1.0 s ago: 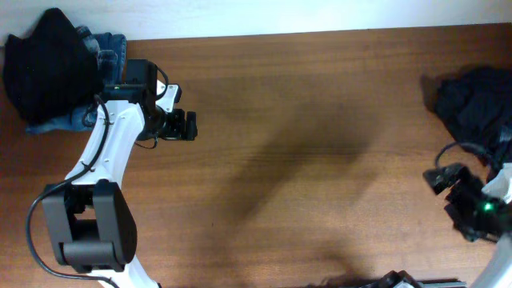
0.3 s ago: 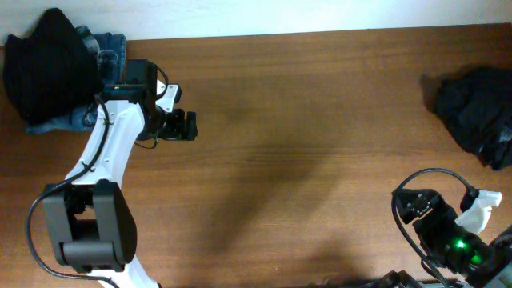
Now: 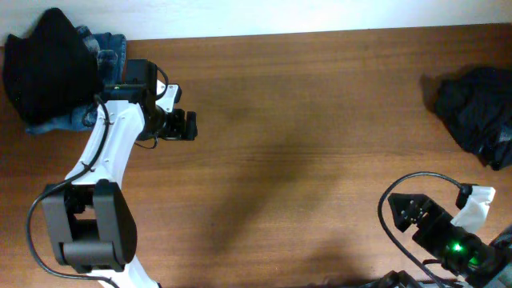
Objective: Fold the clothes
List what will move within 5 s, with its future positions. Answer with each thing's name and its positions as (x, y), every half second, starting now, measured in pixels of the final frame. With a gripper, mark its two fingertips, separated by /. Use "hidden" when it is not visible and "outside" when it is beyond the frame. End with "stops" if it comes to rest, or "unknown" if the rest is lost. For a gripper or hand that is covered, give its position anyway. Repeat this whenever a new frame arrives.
robot's left gripper: (158, 132)/(193, 132) (158, 132)/(193, 132) (158, 132)/(194, 132) (158, 132)/(194, 132) (158, 132)/(194, 132) (158, 132)/(193, 132) (158, 132)/(194, 132) (158, 134)/(194, 133) (171, 114)/(207, 119) (155, 148)/(196, 156) (143, 167)/(187, 173)
robot's right gripper: (392, 195)/(419, 218) (364, 192)/(410, 169) (333, 194)/(372, 161) (345, 177)/(389, 158) (355, 170)/(400, 157) (355, 174)/(396, 169) stops

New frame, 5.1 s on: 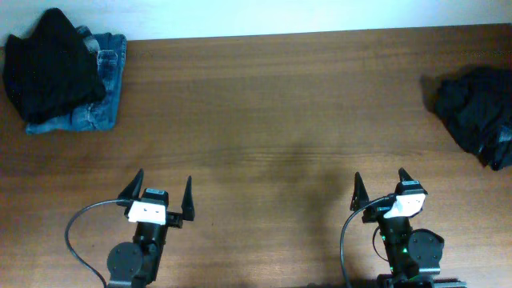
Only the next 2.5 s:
robot's left gripper: (140, 170)/(185, 175) (125, 184)/(170, 184) (120, 186)/(165, 183) stops

